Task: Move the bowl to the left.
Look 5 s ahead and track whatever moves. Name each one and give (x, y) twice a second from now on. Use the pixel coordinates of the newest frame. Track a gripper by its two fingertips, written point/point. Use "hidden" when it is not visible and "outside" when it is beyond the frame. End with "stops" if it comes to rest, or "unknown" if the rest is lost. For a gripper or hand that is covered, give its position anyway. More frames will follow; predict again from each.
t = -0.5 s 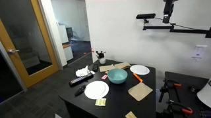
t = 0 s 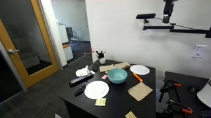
gripper: (165, 23)/(164, 23) (157, 26)/(155, 26) (143, 36)/(142, 38) (131, 47)/(131, 52) (126, 55)/(126, 62) (123, 62)/(124, 69) (122, 68)/(122, 75) (121, 73)/(120, 81) (120, 75)/(118, 83) (119, 77)/(118, 83) (118, 80)/(117, 82)

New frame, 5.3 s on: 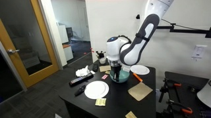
teal bowl: (120, 75) (118, 79) (117, 84) (118, 90) (119, 91) (119, 93) (120, 95) stops
gripper: (118, 81)/(117, 81) (116, 84)/(116, 85) (115, 90)/(115, 91) (117, 96)/(117, 97) (118, 98)/(118, 99) (119, 101)/(119, 101) (120, 102)/(120, 103) (120, 99)/(120, 106) (118, 85)/(119, 96) (119, 69)/(119, 78) (117, 56)/(116, 63)

